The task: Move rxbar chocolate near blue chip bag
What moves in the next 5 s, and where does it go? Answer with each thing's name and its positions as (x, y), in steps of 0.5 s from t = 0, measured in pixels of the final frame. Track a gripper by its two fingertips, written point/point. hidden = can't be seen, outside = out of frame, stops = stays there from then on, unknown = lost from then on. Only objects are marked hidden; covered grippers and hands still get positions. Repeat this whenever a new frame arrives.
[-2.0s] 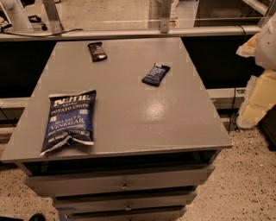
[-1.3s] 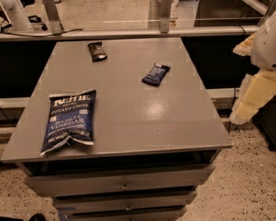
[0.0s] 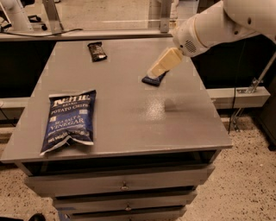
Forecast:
robot gripper with yellow fingers: (150, 75)/(171, 33) (144, 75)/(166, 34) (127, 71)/(149, 35) (107, 66)/(129, 34) (94, 62)/(114, 32) (91, 61)/(110, 33) (88, 63)/(107, 35) (87, 61)/(103, 41) (89, 57)/(97, 46) (92, 53)/(96, 47) (97, 48)/(100, 43)

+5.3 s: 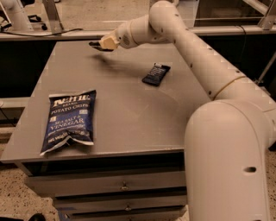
dark brown rxbar chocolate bar: (101, 47) (109, 50) (107, 52) (101, 56) (100, 64) (101, 70) (100, 76) (103, 81) (106, 86) (108, 90) (109, 92)
robot gripper with yellow fingers: (100, 45)/(103, 40) (109, 48)/(111, 43) (107, 51)/(109, 45) (101, 55)/(102, 49) (100, 63)/(101, 58) (101, 70)/(102, 64) (100, 76)/(101, 70) (104, 81)/(104, 75) (107, 87)/(108, 81) (109, 92)/(110, 86) (110, 94)/(110, 88)

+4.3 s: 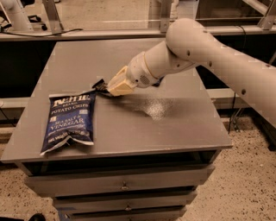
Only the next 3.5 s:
robot gripper with yellow fingers: (109, 92)/(110, 85) (109, 93)/(110, 87) (109, 95)/(109, 88) (108, 99)/(108, 86) (110, 109)/(110, 76) (114, 107)/(116, 62) (120, 99)/(125, 46) (129, 86)/(138, 25)

